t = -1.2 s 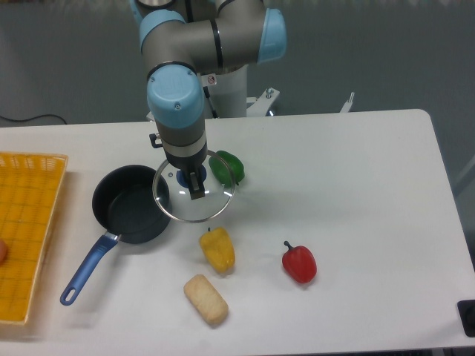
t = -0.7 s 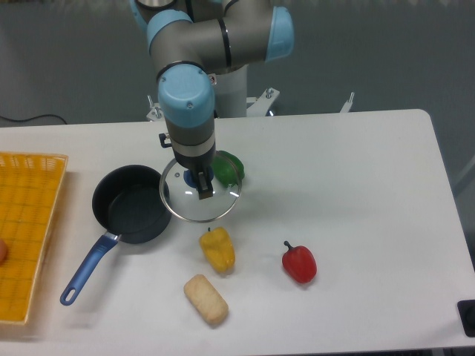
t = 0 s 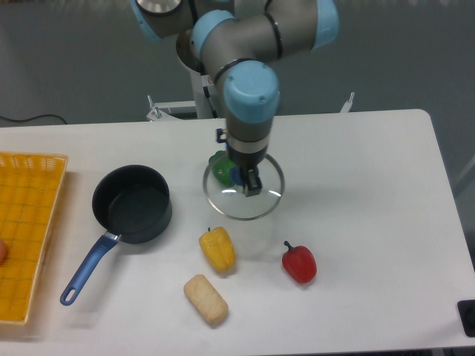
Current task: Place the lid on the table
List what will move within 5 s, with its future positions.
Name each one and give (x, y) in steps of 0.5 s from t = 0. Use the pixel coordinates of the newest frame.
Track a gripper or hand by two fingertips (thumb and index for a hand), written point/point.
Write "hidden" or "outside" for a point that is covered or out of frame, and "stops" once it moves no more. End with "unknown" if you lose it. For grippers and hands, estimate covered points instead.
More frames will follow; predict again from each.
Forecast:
glass lid with blue knob: (243, 185) (275, 179) (292, 185) (310, 193) (323, 200) (330, 206) (331, 212) stops
dark saucepan with blue handle: (126, 213) (126, 213) (126, 213) (126, 213) (126, 213) (126, 213) (127, 215) (133, 218) (139, 222) (144, 225) (145, 225)
human hand: outside outside outside (102, 298)/(90, 305) (98, 289)/(87, 294) (99, 280)/(86, 281) (114, 285)/(96, 280) (126, 288)/(108, 285) (139, 292)/(122, 290) (147, 324)/(135, 326) outside
gripper: (247, 190)/(240, 163) (276, 185)/(270, 159) (300, 187)/(294, 161) (318, 197)/(312, 172) (329, 206)/(322, 182) (335, 213)/(328, 189) (336, 220)/(329, 196) (335, 221)/(329, 197) stops

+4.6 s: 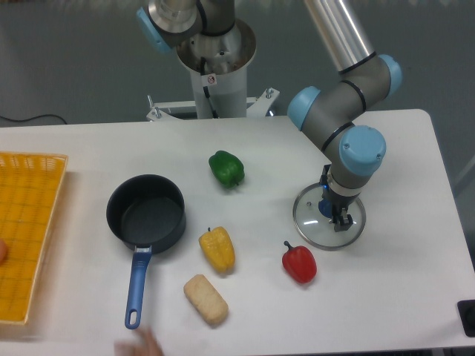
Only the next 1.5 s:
gripper: (333, 222)/(327, 198) (334, 223)/(327, 196) (336, 226)/(326, 191) (347, 220)/(336, 185)

